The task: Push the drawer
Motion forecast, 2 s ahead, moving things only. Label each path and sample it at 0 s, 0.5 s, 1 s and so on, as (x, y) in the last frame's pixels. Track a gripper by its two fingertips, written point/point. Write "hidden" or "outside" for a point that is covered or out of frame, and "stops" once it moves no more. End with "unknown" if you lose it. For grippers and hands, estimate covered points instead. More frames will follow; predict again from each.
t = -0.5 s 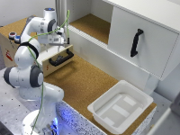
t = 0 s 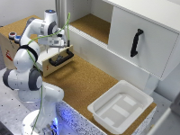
gripper: (59, 48)/(48, 48) (68, 51)/(58, 48) (73, 58)/(64, 53) (75, 62)/(67, 57) (74, 62)/(67, 58)

